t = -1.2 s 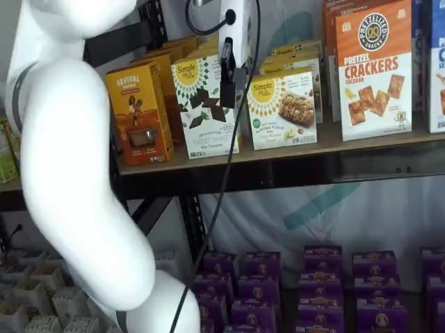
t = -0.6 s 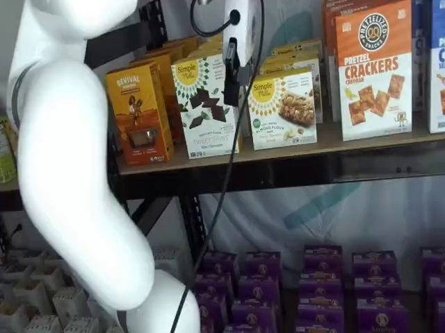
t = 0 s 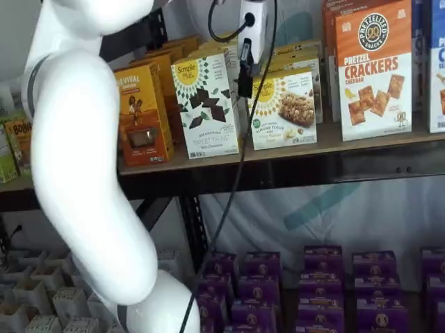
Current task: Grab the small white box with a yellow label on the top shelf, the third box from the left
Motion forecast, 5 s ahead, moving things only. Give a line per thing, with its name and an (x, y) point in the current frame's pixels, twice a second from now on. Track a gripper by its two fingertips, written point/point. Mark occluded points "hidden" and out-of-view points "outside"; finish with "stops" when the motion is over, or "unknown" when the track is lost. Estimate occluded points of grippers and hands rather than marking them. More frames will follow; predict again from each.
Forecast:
white and yellow snack bar box: (282, 109) (282, 109) (282, 109) (282, 109) (282, 109) (282, 109) (282, 109) (282, 109) (282, 109) (279, 110) (275, 115)
gripper: (244, 95)/(253, 71) (257, 101)/(265, 77) (257, 91)/(265, 67) (264, 95)/(270, 75) (270, 105)/(275, 88) (269, 109)/(273, 94) (268, 108)/(272, 95) (269, 108)/(272, 97) (270, 107)/(272, 99) (268, 107)/(270, 100) (261, 109)/(264, 102)

